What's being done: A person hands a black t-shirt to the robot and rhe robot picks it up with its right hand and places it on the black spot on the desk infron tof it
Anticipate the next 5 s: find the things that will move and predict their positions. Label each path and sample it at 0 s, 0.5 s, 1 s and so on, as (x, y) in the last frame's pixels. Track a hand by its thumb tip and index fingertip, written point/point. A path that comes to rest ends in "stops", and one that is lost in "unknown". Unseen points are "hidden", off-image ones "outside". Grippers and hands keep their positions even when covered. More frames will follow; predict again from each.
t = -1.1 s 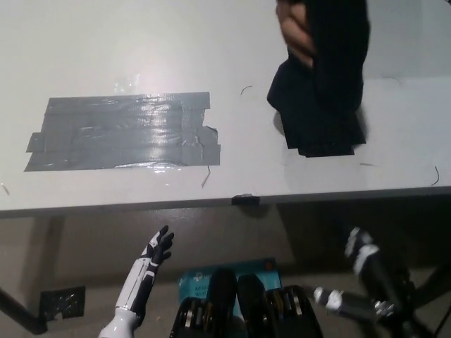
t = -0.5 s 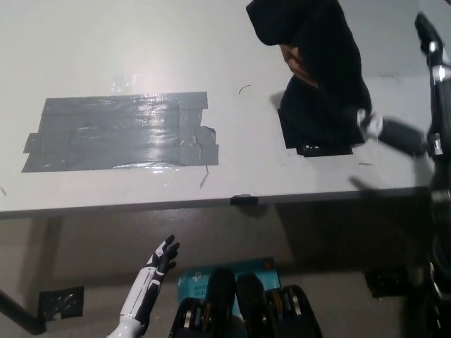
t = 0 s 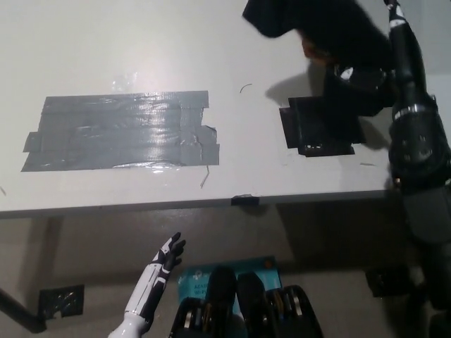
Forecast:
black t-shirt: (330, 41) (319, 48) (329, 40) (325, 62) (311, 109) (305, 121) (306, 124) stops
left robot hand: (171, 239)/(179, 233) (173, 227)/(181, 221) (173, 226)/(182, 220) (175, 224)/(183, 218) (176, 222)/(184, 216) (177, 219)/(185, 213) (176, 221)/(185, 215) (176, 225)/(185, 218) (176, 227)/(185, 221) (176, 228)/(185, 223) (175, 236)/(184, 230)
right robot hand: (333, 70)/(387, 0) (323, 73)/(342, 10) (351, 65)/(363, 15) (353, 76)/(359, 28) (337, 110)/(331, 61) (327, 135)/(309, 73) (332, 146)/(321, 89) (340, 163)/(345, 98) (364, 156)/(366, 70) (375, 219)/(382, 106) (292, 301)/(316, 229)
human hand: (330, 37)/(334, 63) (317, 34)/(319, 58) outside outside outside outside outside outside outside outside outside

